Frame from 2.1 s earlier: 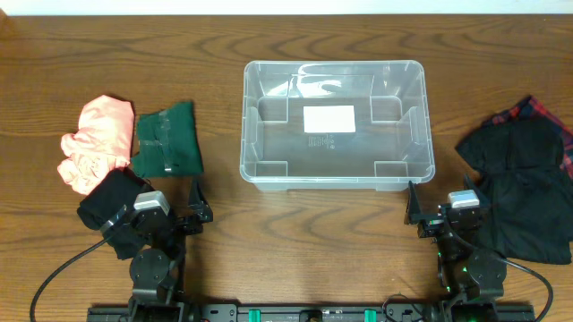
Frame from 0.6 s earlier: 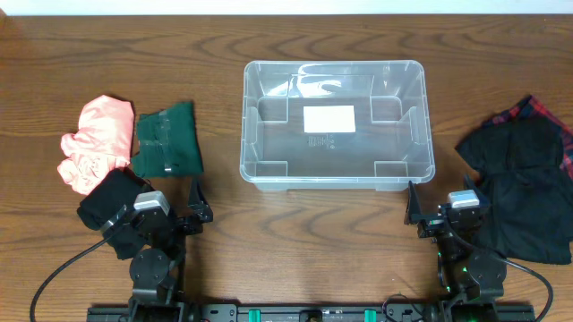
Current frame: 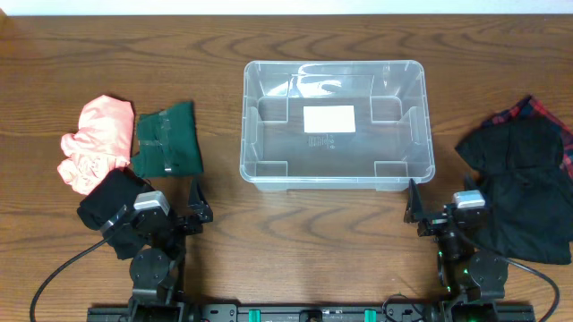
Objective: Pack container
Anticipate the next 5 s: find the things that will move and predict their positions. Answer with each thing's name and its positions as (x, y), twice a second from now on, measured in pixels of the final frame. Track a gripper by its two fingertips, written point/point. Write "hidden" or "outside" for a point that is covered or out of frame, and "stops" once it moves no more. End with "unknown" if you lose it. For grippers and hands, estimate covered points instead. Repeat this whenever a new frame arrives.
large black garment: (522, 190) (522, 190) (519, 189) (517, 187) (514, 186) (517, 145) (446, 97) (353, 104) (339, 124) (331, 135) (331, 135)
robot's right gripper: (412, 180)/(462, 176) (443, 170)/(496, 178) (464, 139)/(520, 149) (479, 173)/(530, 185) (477, 186)/(522, 194) (507, 175)/(510, 176) (450, 85)/(453, 84) (336, 132)/(338, 130) (328, 120)/(369, 91) (513, 113)/outside (514, 162)/(565, 170)

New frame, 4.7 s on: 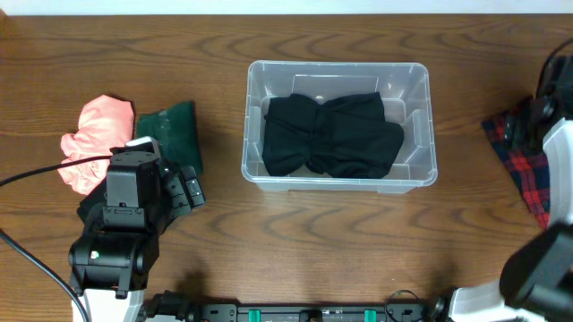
red plaid garment: (534, 166) (532, 156) (534, 151) (516, 125) (436, 89) (346, 113) (334, 135) stops
robot's right gripper: (521, 146)/outside (509, 169)/(557, 175) (529, 173)/(552, 178) (526, 161)/(527, 161) (445, 69)/(447, 69) (357, 119)/(358, 118) (349, 112)/(394, 92) (390, 81)/(395, 79) (318, 157)/(318, 157) (352, 96)/(389, 88) (497, 105)/(549, 115)

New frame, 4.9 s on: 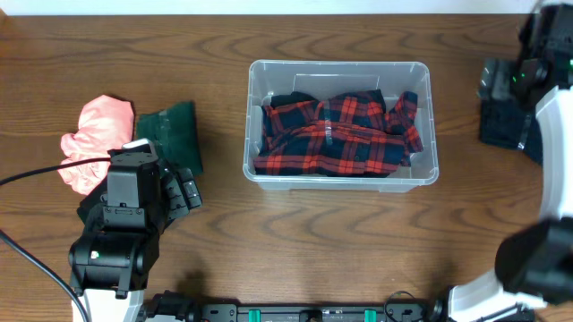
navy folded garment: (526, 130) (524, 128) (522, 126) (523, 99) (513, 70) (391, 94) (348, 128) (350, 134) stops
robot's right gripper: (494, 92)/(547, 101) (496, 129)/(543, 134) (506, 135)/(511, 135) (531, 112)/(531, 113) (499, 85)/(500, 85) (374, 98)/(374, 98) (325, 158)/(362, 136) (333, 96)/(360, 83) (348, 129)/(360, 125) (346, 128)/(360, 125) (345, 123)/(368, 118)

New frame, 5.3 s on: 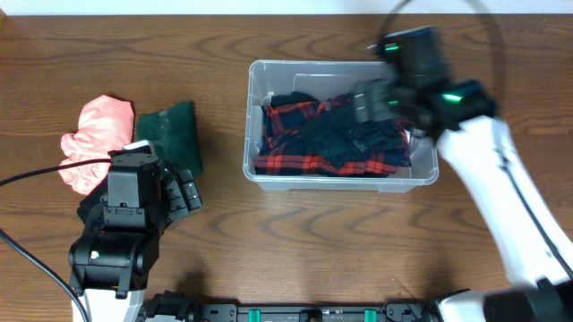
green folded garment: (167, 141) (167, 141) (167, 141) (172, 140) (201, 130) (309, 90) (381, 110) (384, 129) stops
robot's left gripper: (136, 192)/(185, 178) (134, 181)/(183, 165) (117, 142)/(159, 122) (141, 159)/(176, 144) (164, 140)/(166, 139) (266, 78)/(269, 79) (383, 126)/(386, 126) (328, 124)/(371, 127) (76, 162)/(123, 127) (81, 249)/(102, 206) (108, 238)/(123, 209)
robot's right gripper: (365, 94)/(414, 87) (450, 109)/(500, 119) (446, 111)/(496, 121) (446, 111)/(496, 121) (451, 112)/(502, 123) (458, 113)/(510, 125) stops

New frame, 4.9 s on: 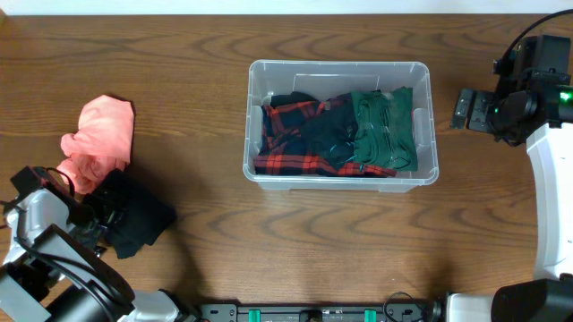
small black folded garment: (126, 212) (143, 207) (236, 136) (273, 112) (274, 120) stops
pink garment: (98, 145) (98, 145) (98, 145) (98, 145) (98, 145) (98, 145) (107, 142) (137, 131) (230, 92) (328, 96) (322, 112)
robot's left gripper: (104, 245)/(123, 207) (132, 217)/(133, 214) (208, 118)/(211, 117) (269, 128)/(272, 128) (217, 106)/(262, 104) (51, 141)/(91, 109) (79, 169)/(107, 141) (120, 145)/(121, 143) (200, 92)/(202, 92) (316, 116)/(318, 115) (300, 131)/(340, 116)
robot's right gripper: (457, 114)/(509, 126) (457, 114)/(509, 126) (457, 114)/(509, 125) (457, 114)/(509, 125) (457, 114)/(509, 125) (457, 114)/(509, 126) (457, 114)/(509, 126) (457, 115)/(509, 126) (457, 115)/(509, 126) (456, 115)/(508, 126) (446, 113)/(494, 121)

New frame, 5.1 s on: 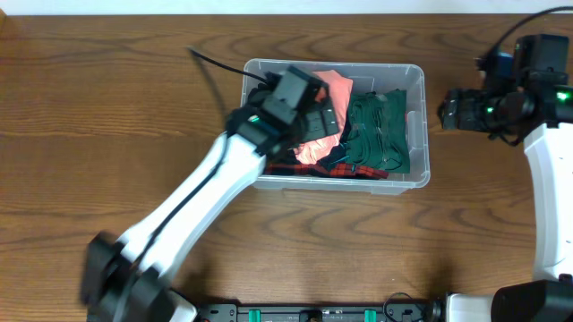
robot's left gripper: (286, 126)/(330, 115) (95, 141)/(145, 106) (116, 152)/(163, 128) (122, 141)/(172, 129) (121, 157)/(173, 146) (130, 212)/(182, 203) (130, 216)/(182, 207) (130, 216)/(183, 208) stops
robot's right gripper: (437, 111)/(476, 115) (315, 102)/(323, 95) (301, 130)/(307, 126) (365, 80)/(414, 70) (415, 110)/(466, 115) (426, 184)/(477, 191) (423, 221)/(474, 227) (431, 187)/(486, 187) (418, 180)/(469, 179) stops

